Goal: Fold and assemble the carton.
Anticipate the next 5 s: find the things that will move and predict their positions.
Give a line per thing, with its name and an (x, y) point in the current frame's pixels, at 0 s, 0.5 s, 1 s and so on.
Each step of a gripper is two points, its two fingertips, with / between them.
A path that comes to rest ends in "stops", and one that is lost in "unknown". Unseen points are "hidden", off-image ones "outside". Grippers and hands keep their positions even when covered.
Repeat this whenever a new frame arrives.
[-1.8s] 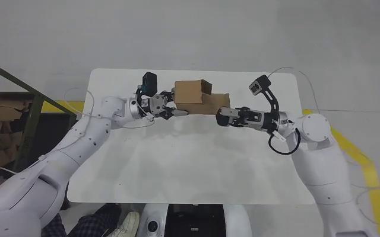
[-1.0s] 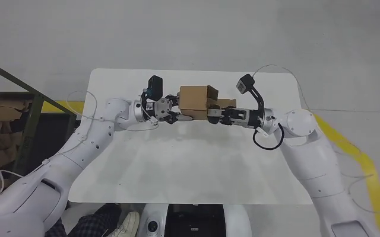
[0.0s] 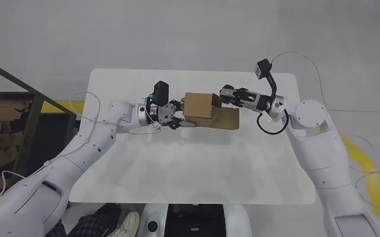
robot's right gripper: (220, 91)/(220, 91) (226, 86)/(226, 86) (235, 103)/(235, 103) (222, 107)/(222, 107) (220, 107)/(220, 107) (220, 109)/(220, 112) (218, 110)/(219, 113) stops

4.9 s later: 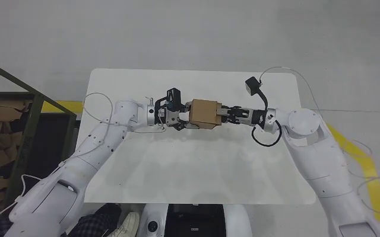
brown cardboard carton: (205, 114) (205, 114) (205, 114) (205, 113) (204, 112) (203, 112) (202, 113) (201, 116) (197, 121) (193, 123) (193, 123)
robot's left gripper: (198, 106)/(199, 128) (198, 106)/(199, 128) (198, 106)/(199, 128) (198, 107)/(200, 128) (197, 104)/(199, 126) (196, 104)/(199, 126) (196, 104)/(199, 125) (193, 108)/(196, 128) (191, 110)/(194, 134) (189, 98)/(194, 129) (163, 72)/(178, 95)
robot's right gripper: (215, 111)/(216, 112) (217, 110)/(218, 110) (215, 111)/(216, 111) (216, 108)/(217, 111) (217, 111)/(218, 113) (217, 113)/(217, 113) (218, 110)/(218, 111) (222, 109)/(222, 110) (220, 111)/(221, 113) (224, 104)/(225, 108) (231, 97)/(232, 99)

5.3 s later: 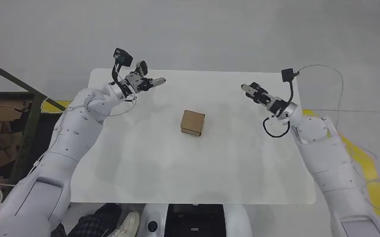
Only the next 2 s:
robot's left gripper: (146, 65)/(165, 81) (131, 67)/(151, 76) (117, 61)/(139, 68) stops
robot's right gripper: (242, 86)/(248, 87) (254, 79)/(276, 72) (271, 73)/(302, 63) stops

